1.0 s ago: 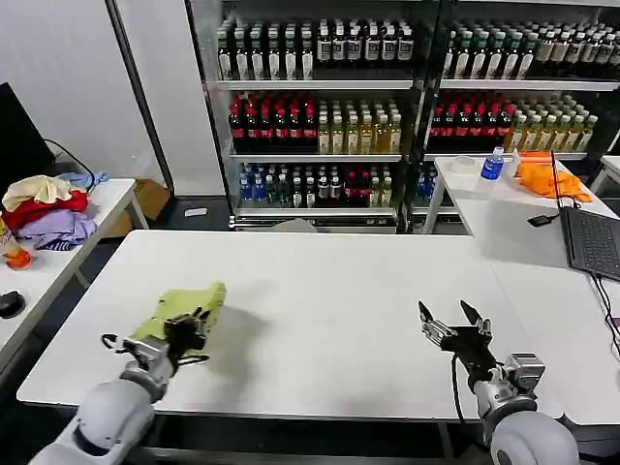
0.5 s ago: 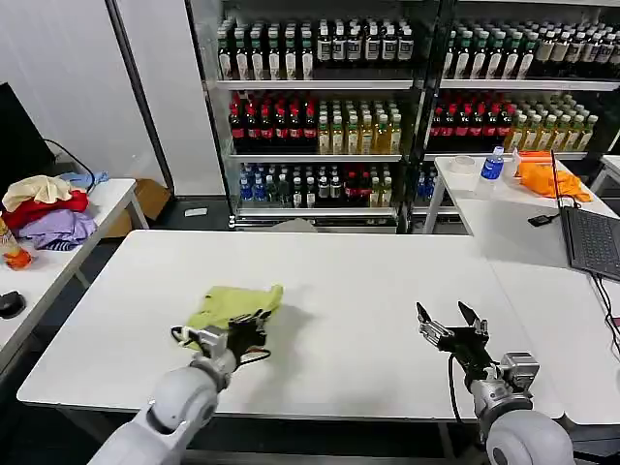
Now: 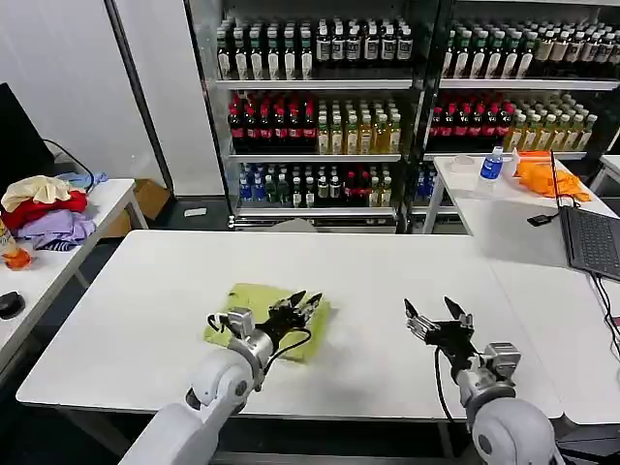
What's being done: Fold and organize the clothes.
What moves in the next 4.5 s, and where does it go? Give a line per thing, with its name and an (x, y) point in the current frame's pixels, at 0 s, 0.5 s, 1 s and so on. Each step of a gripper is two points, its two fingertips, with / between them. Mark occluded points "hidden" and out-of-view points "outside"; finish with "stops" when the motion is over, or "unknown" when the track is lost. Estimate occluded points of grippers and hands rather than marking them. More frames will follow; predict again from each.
folded green shirt: (268, 322) (270, 321) (271, 321) (278, 319) (291, 314) (304, 309) (321, 304) (330, 300) stops
robot's left gripper: (300, 295)/(328, 299) (255, 291)/(282, 289) (207, 301)/(235, 296) (195, 308)/(223, 302) (193, 308)/(221, 302) (199, 307)/(227, 301) (207, 308)/(235, 303) (214, 300)/(244, 298) (218, 296)/(249, 296) (214, 292)/(246, 294)
robot's right gripper: (403, 297)/(437, 295) (357, 293)/(387, 292) (308, 310)/(336, 310) (313, 310)/(313, 310) (324, 301)/(324, 301) (353, 286)/(353, 286) (361, 271)/(388, 264) (382, 273)/(413, 265) (408, 287)/(443, 282) (414, 292)/(450, 287)

